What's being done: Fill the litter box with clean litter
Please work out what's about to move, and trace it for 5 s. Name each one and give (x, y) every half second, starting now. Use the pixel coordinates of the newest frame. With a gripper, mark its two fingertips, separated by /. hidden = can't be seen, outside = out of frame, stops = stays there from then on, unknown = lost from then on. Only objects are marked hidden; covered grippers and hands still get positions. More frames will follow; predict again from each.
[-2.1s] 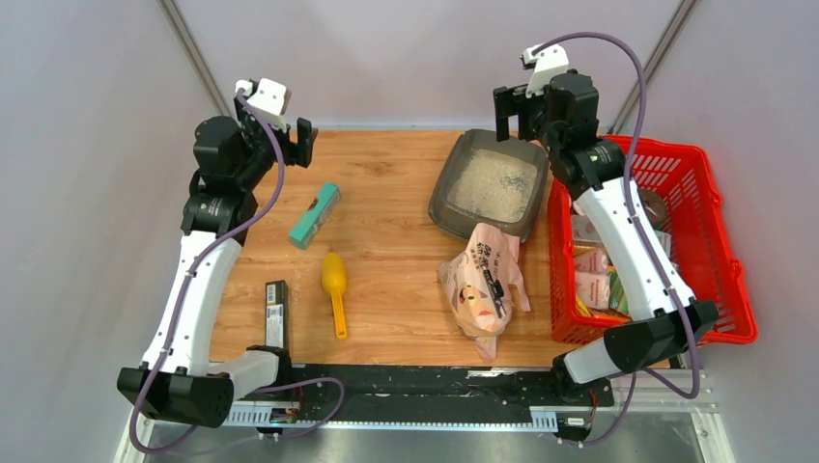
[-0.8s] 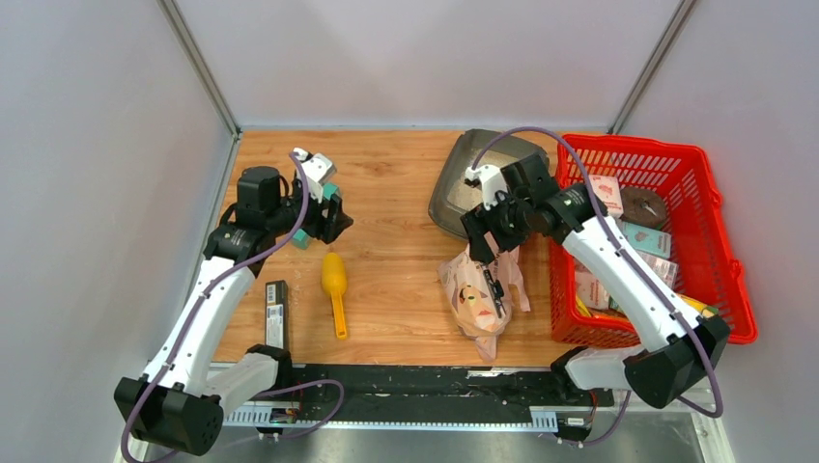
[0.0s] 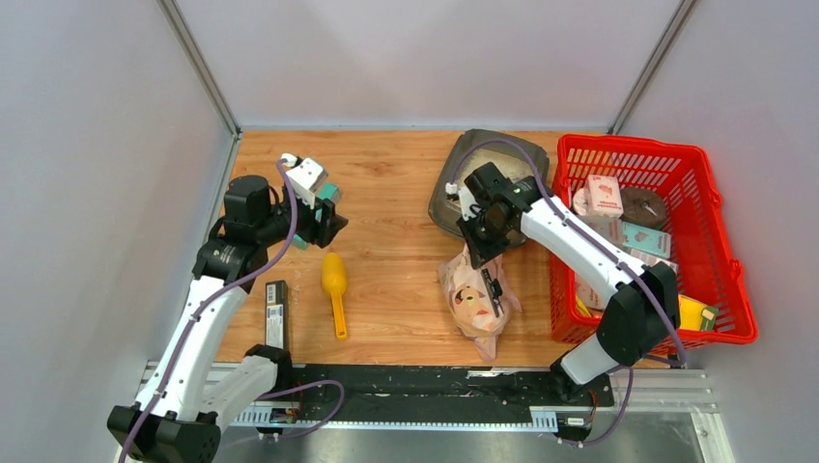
pink cat litter bag: (479, 293) (432, 260) (417, 253) (417, 253) (417, 253) (417, 254) (415, 258) (388, 260) stops
black bag clip: (493, 292) (452, 250) (438, 235) (435, 234) (435, 234) (435, 235) (431, 239) (402, 228) stops
robot's left gripper: (327, 204)/(347, 219) (314, 209)/(336, 225) (324, 232)/(341, 258) (371, 205)/(374, 235) (399, 216)/(396, 240) (401, 224)/(401, 231) (403, 243)/(403, 243) (372, 239)/(372, 239) stops
robot's right gripper: (473, 267)/(473, 267) (421, 240)/(421, 240) (414, 247)/(419, 223) (508, 265)/(523, 256) (515, 257)/(538, 249) (478, 232)/(495, 216) (466, 222)/(483, 207) (407, 185)/(419, 176) (424, 212)/(433, 206) (412, 200)/(428, 185) (426, 230)/(423, 202)

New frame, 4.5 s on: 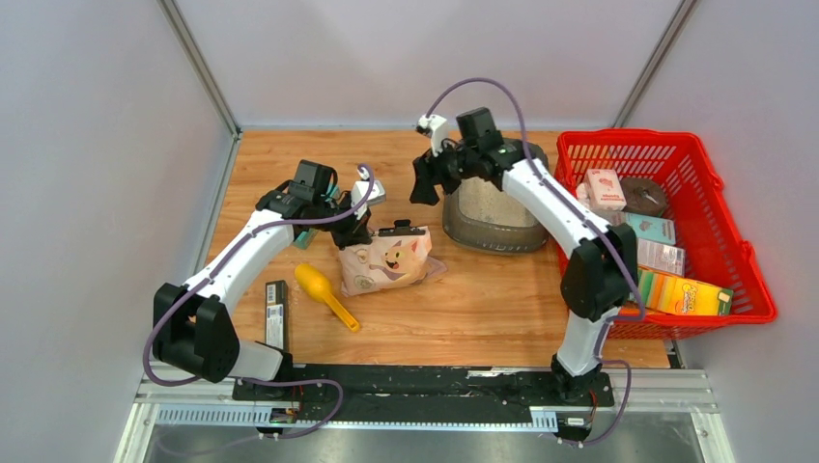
black bag clip: (402, 228) (403, 228) (405, 228) (406, 228) (422, 229) (461, 241) (481, 311) (477, 319) stops
robot's left gripper: (371, 240)/(371, 240) (374, 241)/(374, 241) (379, 240)/(379, 240) (379, 240)/(379, 240) (379, 240)/(379, 240) (379, 239)/(379, 239) (380, 239)/(380, 239) (380, 239)/(380, 239) (381, 237)/(381, 237) (317, 186)/(338, 189) (339, 230)/(354, 219)
robot's right gripper: (413, 199)/(428, 184) (424, 232)/(422, 205) (405, 240)/(402, 217) (402, 234)/(401, 217) (403, 224)/(403, 223) (458, 246)/(458, 244) (476, 313)/(475, 311) (471, 323)/(469, 308) (453, 232)/(458, 210) (423, 214)/(431, 197) (424, 221)/(434, 201)

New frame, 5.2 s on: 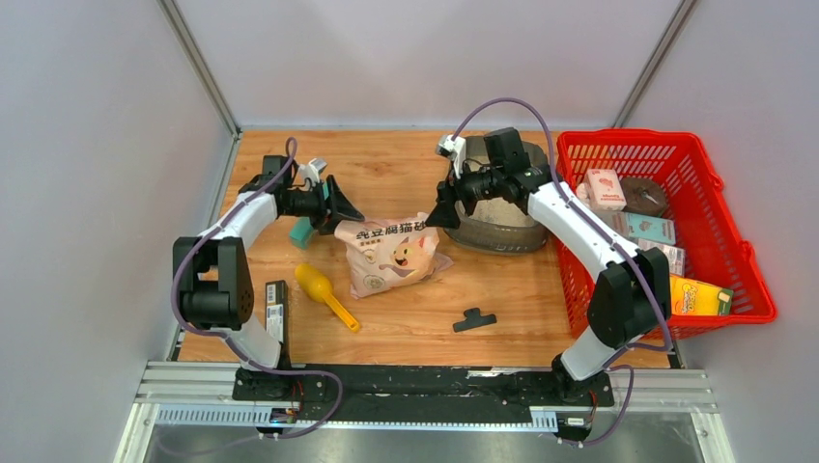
pink cat litter bag: (392, 253) (390, 241) (388, 235) (387, 233) (387, 233) (388, 234) (387, 236) stops
robot's left gripper: (355, 228)/(364, 218) (364, 200)/(364, 200) (360, 202)/(360, 202) (349, 194)/(357, 199) (359, 191)/(363, 213) (365, 201)/(365, 201) (364, 203)/(364, 203) (360, 207)/(360, 207) stops
robot's right gripper: (426, 223)/(436, 202) (427, 214)/(439, 193) (408, 202)/(417, 185) (397, 197)/(397, 197) (390, 199)/(390, 199) (390, 200)/(390, 200) (401, 166)/(421, 145) (410, 199)/(433, 182) (405, 216)/(432, 198) (416, 221)/(448, 201) (441, 223)/(473, 203)

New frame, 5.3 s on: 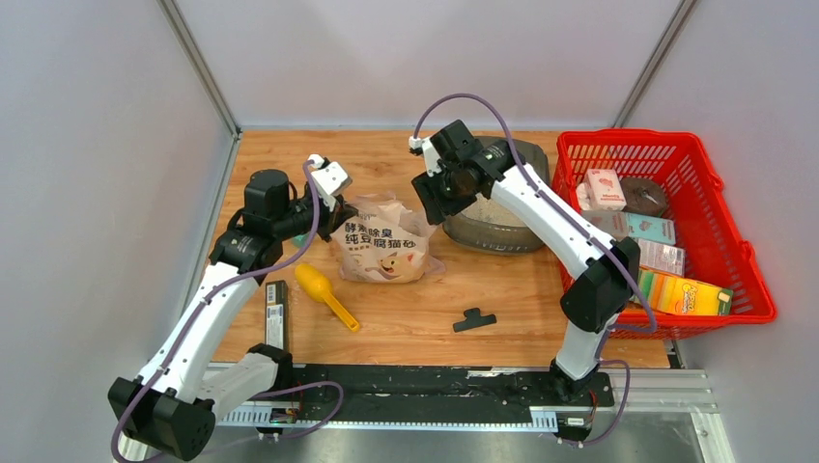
pink cat litter bag: (384, 240) (385, 234) (386, 219) (386, 223) (389, 216) (389, 210) (386, 203) (385, 183) stops
robot's left gripper: (358, 209)/(358, 209) (360, 200)/(360, 200) (360, 192)/(360, 192) (360, 194)/(360, 194) (358, 190)/(358, 190) (362, 174)/(362, 174) (362, 175)/(362, 175) (358, 140)/(369, 152) (347, 153)/(361, 171) (324, 271)/(323, 298) (336, 281)/(324, 300)
robot's right gripper: (431, 222)/(448, 212) (424, 206)/(424, 206) (415, 191)/(429, 181) (413, 209)/(440, 189) (429, 200)/(429, 200) (423, 183)/(423, 182) (419, 184)/(440, 168) (420, 164)/(445, 146) (417, 170)/(444, 151) (433, 174)/(463, 150) (438, 183)/(467, 157)

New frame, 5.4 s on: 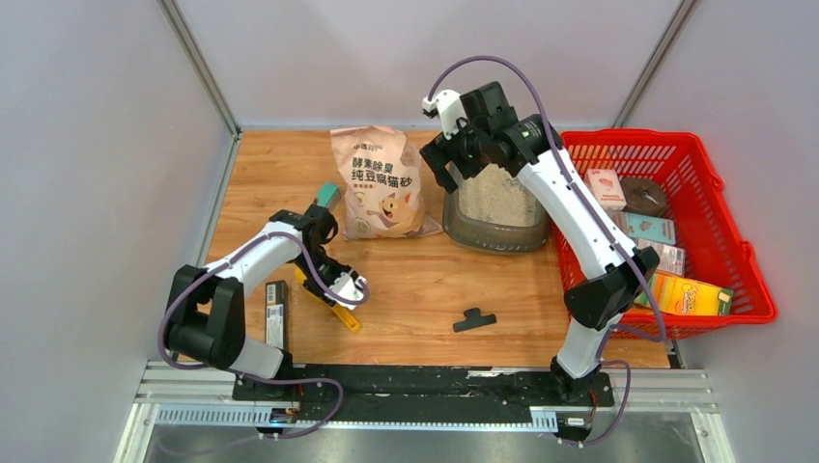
yellow plastic scoop: (325, 295) (326, 294) (326, 293) (327, 293) (328, 293) (329, 293) (347, 263) (378, 225) (389, 215) (388, 217) (379, 214)
robot's left gripper: (343, 290)/(333, 301) (342, 301)/(338, 305) (343, 301)/(339, 304) (345, 296)/(335, 306) (342, 301)/(335, 308) (343, 301)/(338, 306) (359, 274)/(356, 280) (393, 216)/(391, 222) (404, 208)/(403, 214) (404, 211)/(403, 217) (403, 205)/(401, 221)
robot's right gripper: (439, 183)/(468, 156) (441, 182)/(470, 155) (441, 182)/(469, 155) (440, 182)/(468, 154) (439, 181)/(467, 154) (438, 180)/(466, 153) (441, 175)/(469, 148) (461, 192)/(476, 153) (433, 226)/(421, 188) (418, 216)/(404, 193) (416, 203)/(412, 196)

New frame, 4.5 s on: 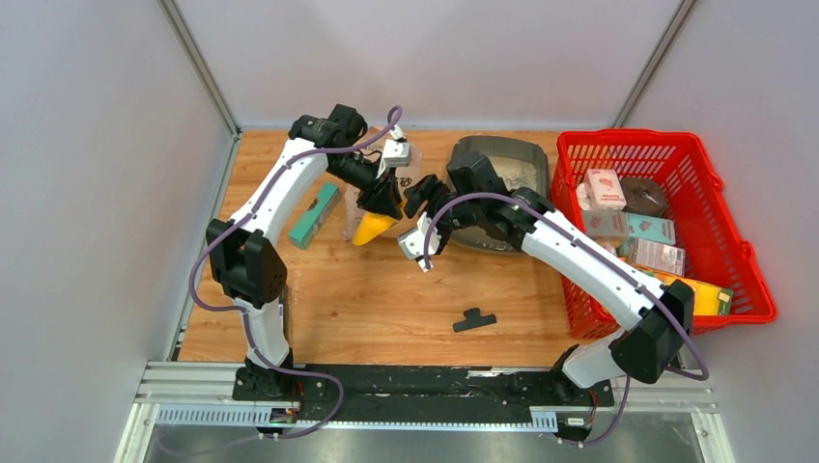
yellow plastic scoop: (388, 217) (379, 214) (398, 188) (407, 195) (414, 197) (417, 210) (416, 199) (417, 191) (419, 189) (424, 188) (429, 163)
robot's left gripper: (404, 211)/(403, 217) (403, 204)/(400, 222) (367, 179)/(375, 216) (380, 174)/(383, 194) (392, 183)/(392, 183) (396, 202)/(396, 202) (403, 195)/(403, 195) (410, 186)/(410, 186) (413, 184)/(413, 184) (419, 183)/(419, 183) (404, 163)/(416, 177)
robot's right gripper: (418, 216)/(404, 194) (417, 202)/(413, 196) (440, 200)/(439, 190) (439, 216)/(439, 208) (439, 214)/(440, 207) (466, 140)/(484, 128) (452, 158)/(464, 154) (445, 171)/(455, 167) (443, 171)/(451, 168) (441, 167)/(447, 164) (441, 156)/(445, 154)

